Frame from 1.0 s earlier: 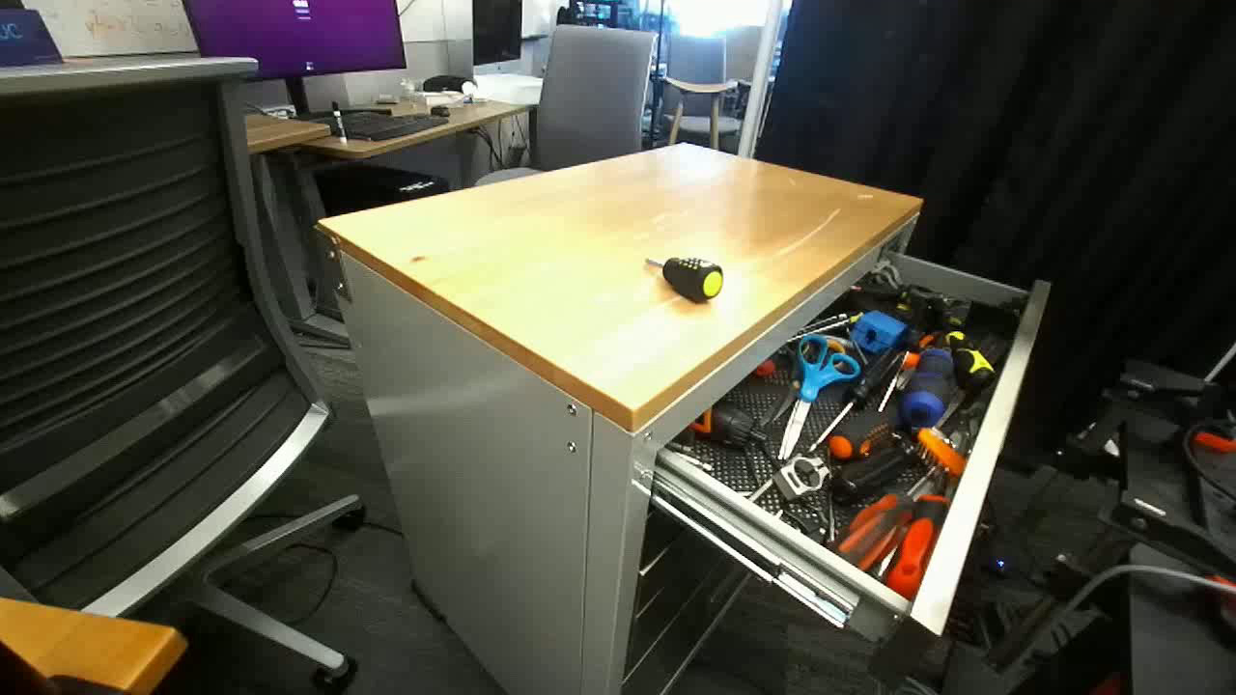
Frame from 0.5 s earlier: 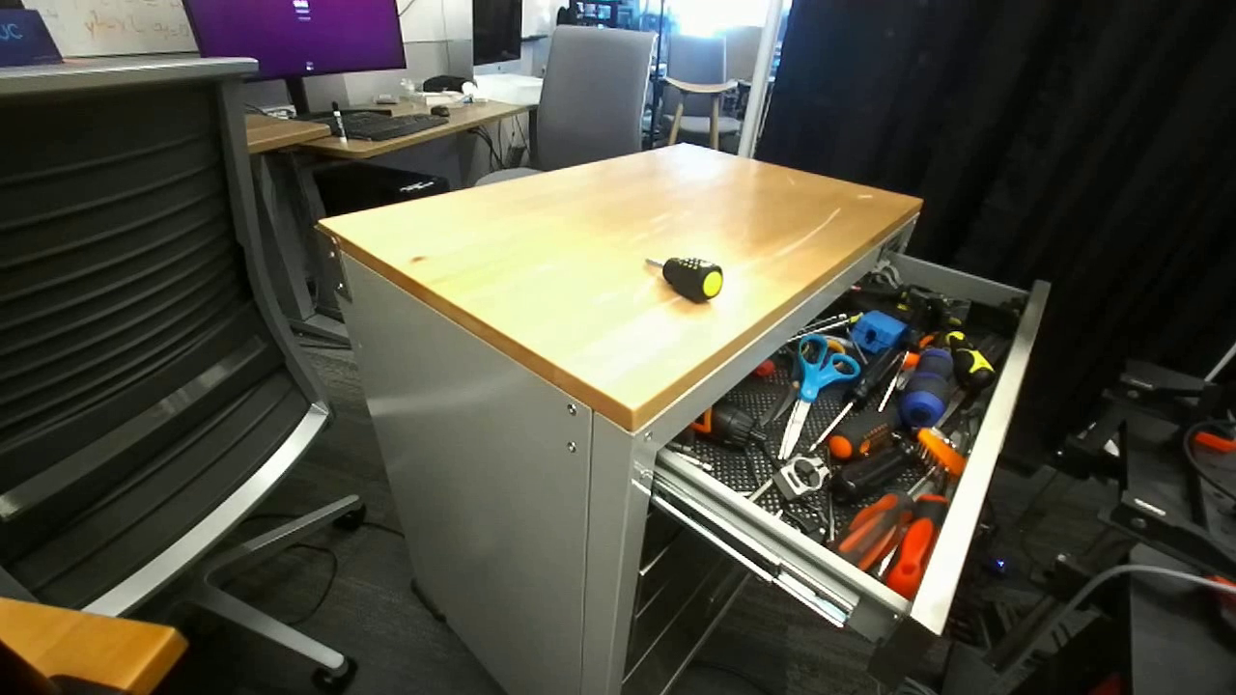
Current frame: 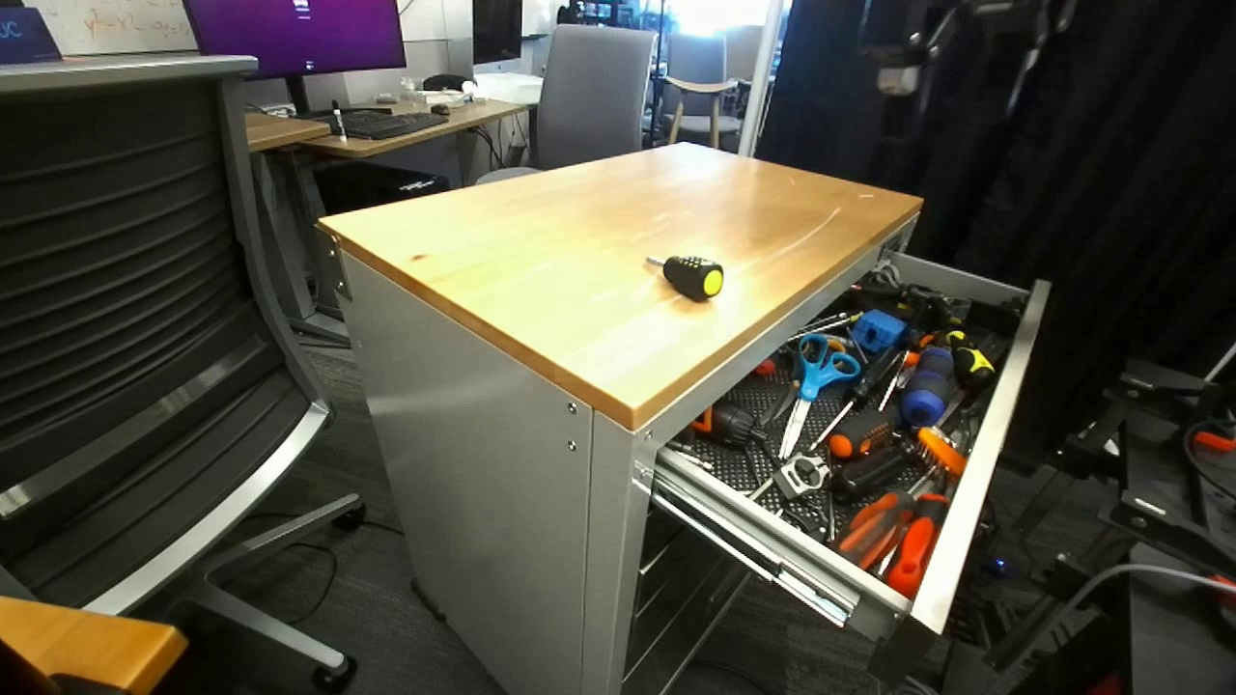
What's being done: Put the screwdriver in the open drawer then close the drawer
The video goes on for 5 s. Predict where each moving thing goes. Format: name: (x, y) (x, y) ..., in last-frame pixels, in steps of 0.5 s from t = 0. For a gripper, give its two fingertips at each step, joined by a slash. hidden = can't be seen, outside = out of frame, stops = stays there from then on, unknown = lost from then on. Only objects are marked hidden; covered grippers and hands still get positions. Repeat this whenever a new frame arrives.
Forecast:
black and yellow stubby screwdriver: (689, 278) (689, 278) (674, 277) (697, 292) (751, 318) (806, 344) (798, 388) (786, 433) (784, 442) (784, 442) (738, 417)
metal tool drawer: (865, 429) (865, 429) (865, 429) (865, 429) (865, 429) (865, 429) (865, 429) (865, 429) (865, 429) (865, 429) (812, 412)
gripper: (985, 118)/(901, 139) (781, 216)/(700, 246) (673, 265)/(624, 284) (643, 271)/(623, 277) (705, 300)/(683, 308) (792, 329)/(767, 337) (856, 341)/(806, 353) (987, 351)/(869, 381) (1135, 460)/(1037, 503) (1095, 512)/(1076, 527) (960, 479)/(960, 480)

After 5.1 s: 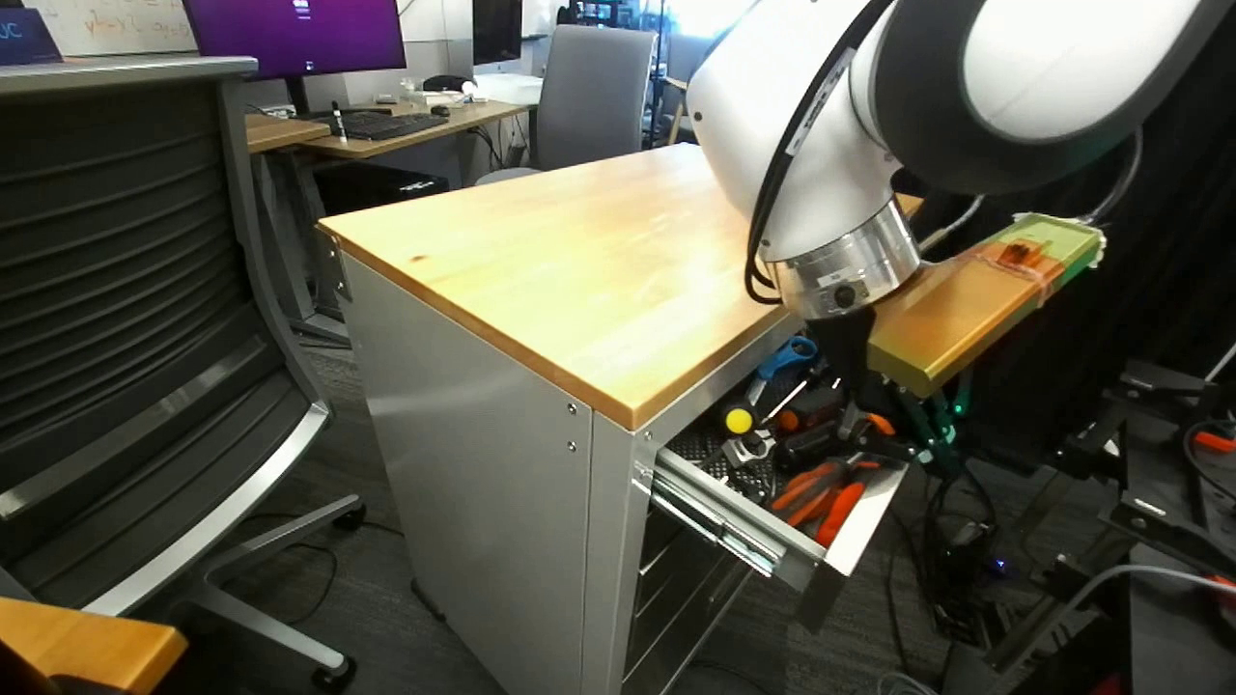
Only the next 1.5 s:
metal tool drawer: (803, 409) (719, 380) (693, 369) (686, 366)
gripper: (942, 470)/(941, 471) (822, 415)/(822, 415) (793, 397)/(793, 398) (775, 387)/(775, 387)

